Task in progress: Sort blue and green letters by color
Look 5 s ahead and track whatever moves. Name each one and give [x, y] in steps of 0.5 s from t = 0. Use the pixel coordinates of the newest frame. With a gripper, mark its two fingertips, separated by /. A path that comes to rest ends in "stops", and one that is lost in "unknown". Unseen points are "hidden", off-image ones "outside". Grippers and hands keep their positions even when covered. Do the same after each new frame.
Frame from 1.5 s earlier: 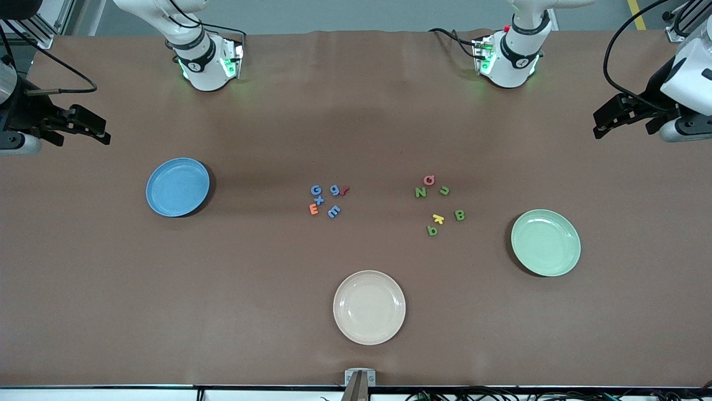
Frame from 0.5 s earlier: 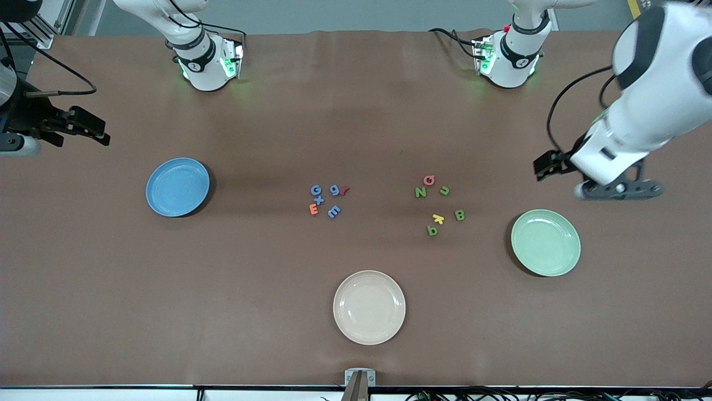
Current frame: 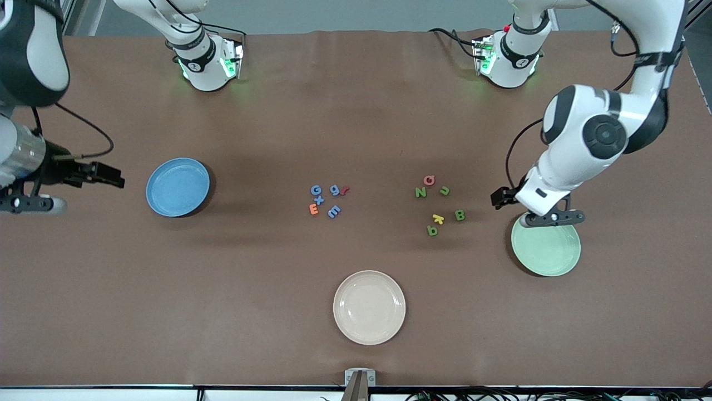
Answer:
green capital letter B: [459, 215] [459, 215] [459, 215] hidden [486, 229] [543, 236] [534, 240] stops
robot's left gripper: [496, 207]/[529, 205] [459, 213]/[483, 209] [453, 211]/[471, 208] [454, 215]/[466, 213] [479, 229]/[488, 227] [538, 237]/[547, 235] [531, 236]/[554, 233] [471, 218]/[496, 206] [440, 203]/[460, 188] [437, 200]/[453, 184] [440, 198]/[452, 184]
robot's right gripper: [83, 184]/[122, 185] [125, 206]/[161, 207] [230, 207]/[260, 214] [287, 195]/[312, 210] [310, 197]/[327, 211] [322, 200]/[338, 214] [326, 205]/[341, 217] [330, 209]/[340, 217] [331, 212]/[337, 216] [290, 222]/[298, 225] [218, 214]/[227, 216]

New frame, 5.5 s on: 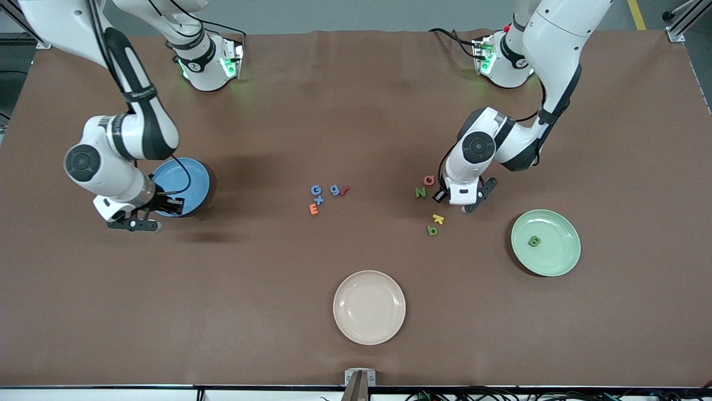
blue letter m: hidden [168, 203] hidden [186, 197] stops
robot's left gripper: [440, 197]/[447, 189] [458, 214]/[464, 209] [515, 233]/[521, 229] [538, 238]/[551, 232] [510, 245]/[538, 235] [447, 246]/[471, 240] [426, 237]/[446, 231] [424, 235]/[439, 230] [432, 238]/[440, 236] [487, 252]/[495, 249] [535, 249]/[544, 247]
robot's right gripper: [171, 211]/[179, 211] [161, 204]/[170, 205] [165, 201]/[192, 202] [242, 188]/[270, 194] [287, 184]/[316, 181] [295, 191]/[321, 184] [303, 194]/[326, 187] [304, 193]/[326, 187] [309, 191]/[323, 187] [309, 193]/[319, 190] [258, 195]/[269, 192]

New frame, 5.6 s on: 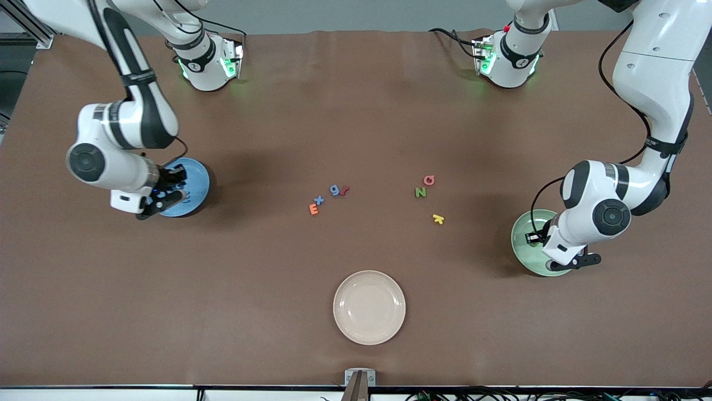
robot's left gripper: [533, 240]/[542, 238] [530, 242]/[544, 239] [508, 240]/[538, 234] [447, 220]/[474, 210] [424, 208]/[447, 204] [411, 198]/[432, 195] [412, 196]/[426, 195] [423, 206]/[433, 204] [485, 232]/[496, 230] [537, 240]/[548, 238] [536, 240]/[547, 238]
robot's right gripper: [174, 188]/[184, 182] [156, 185]/[166, 179] [153, 188]/[178, 175] [220, 180]/[250, 176] [263, 168]/[288, 184] [285, 180]/[308, 198] [305, 183]/[325, 199] [310, 189]/[326, 202] [312, 194]/[326, 205] [313, 196]/[324, 205] [316, 199]/[322, 204]

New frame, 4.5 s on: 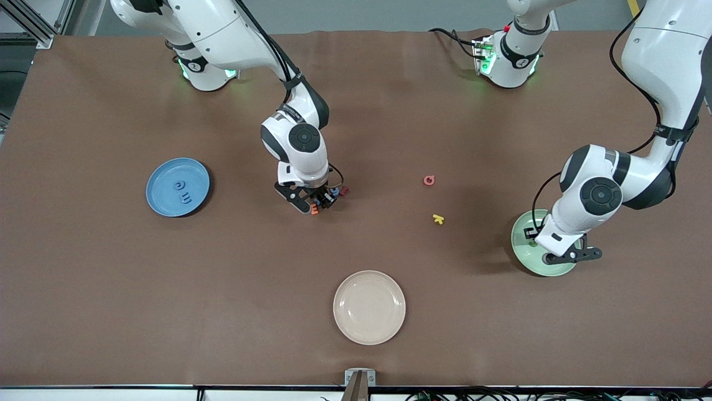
blue letter x: [319, 200] [319, 200] hidden hidden hidden hidden hidden [162, 195] stops
robot's left gripper: [536, 240]/[547, 238] [537, 239]/[548, 238] [531, 240]/[541, 239] [531, 240]/[543, 239] [531, 251]/[563, 247] [566, 254]/[606, 249] [569, 233]/[613, 227] [598, 181]/[645, 177] [584, 136]/[633, 134] [585, 127]/[634, 125] [586, 127]/[634, 127]
robot's right gripper: [313, 196]/[324, 205] [316, 199]/[323, 204] [314, 199]/[319, 204] [287, 201]/[294, 206] [211, 203]/[219, 205] [165, 192]/[173, 193] [147, 189]/[164, 189] [158, 190]/[186, 192] [229, 185]/[257, 193] [292, 177]/[314, 195] [320, 178]/[336, 197]

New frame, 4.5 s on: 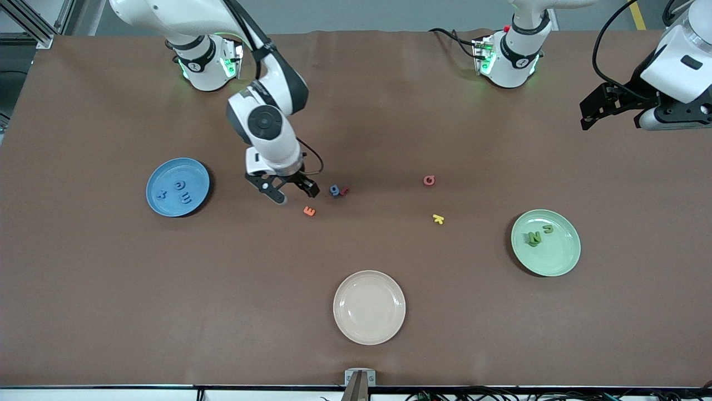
robot's left gripper: [585, 127]/[633, 125] [586, 127]/[635, 126] [585, 129]/[633, 128] [586, 130]/[634, 129] [585, 134]/[632, 134] [585, 137]/[633, 136] [585, 137]/[633, 137] [583, 141]/[630, 140] stops
robot's right gripper: [288, 177]/[311, 194] [319, 178]/[335, 197] [321, 179]/[335, 199] [327, 181]/[340, 200] [330, 185]/[338, 198] [332, 188]/[337, 196] [315, 191]/[322, 199] [248, 190]/[258, 197] [169, 181]/[181, 184] [155, 182]/[166, 184] [162, 180]/[177, 182]

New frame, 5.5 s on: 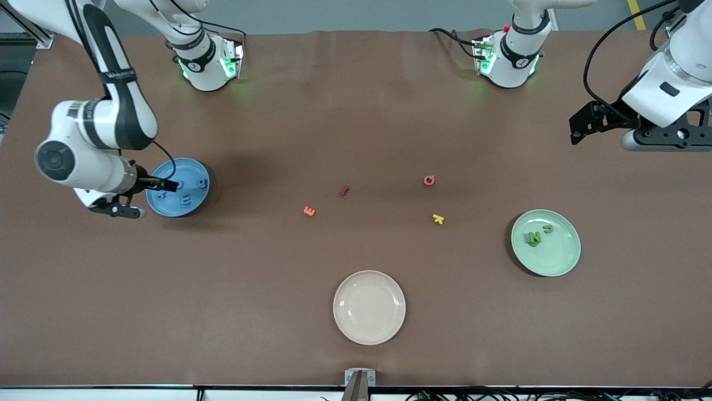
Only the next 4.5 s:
robot's left gripper: [574, 141]/[621, 142] [574, 142]/[621, 143] [574, 142]/[621, 143] [575, 143]/[622, 144] [577, 143]/[624, 144] [577, 146]/[624, 146] [576, 148]/[622, 148] [586, 149]/[633, 148] stops
robot's right gripper: [142, 183]/[172, 188] [100, 192]/[138, 192] [63, 194]/[105, 193] [60, 194]/[103, 194] [59, 182]/[102, 181] [59, 162]/[104, 161] [47, 144]/[90, 144] [50, 132]/[94, 131] [54, 128]/[97, 127] [49, 125]/[93, 124]

